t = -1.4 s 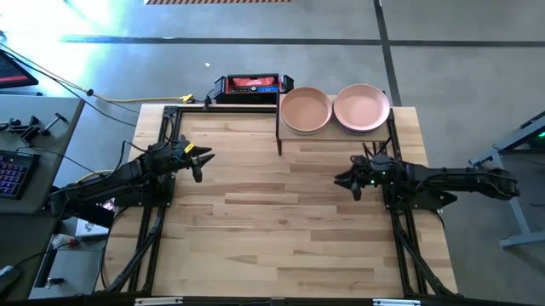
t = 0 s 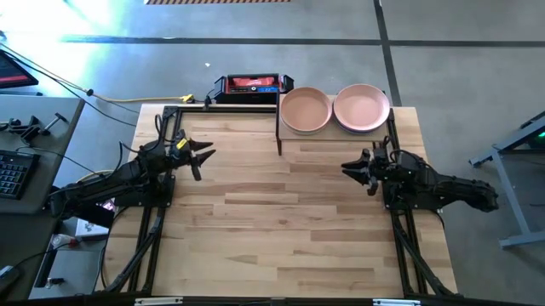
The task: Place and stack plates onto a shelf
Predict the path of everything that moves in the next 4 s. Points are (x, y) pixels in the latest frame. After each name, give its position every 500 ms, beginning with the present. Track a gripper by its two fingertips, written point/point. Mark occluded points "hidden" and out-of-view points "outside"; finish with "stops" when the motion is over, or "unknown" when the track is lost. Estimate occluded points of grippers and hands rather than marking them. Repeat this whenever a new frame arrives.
robot's left gripper: (214, 145)/(216, 151) (215, 146)/(217, 152) (215, 150)/(218, 156) (213, 151)/(215, 157) (215, 161)/(215, 168) stops

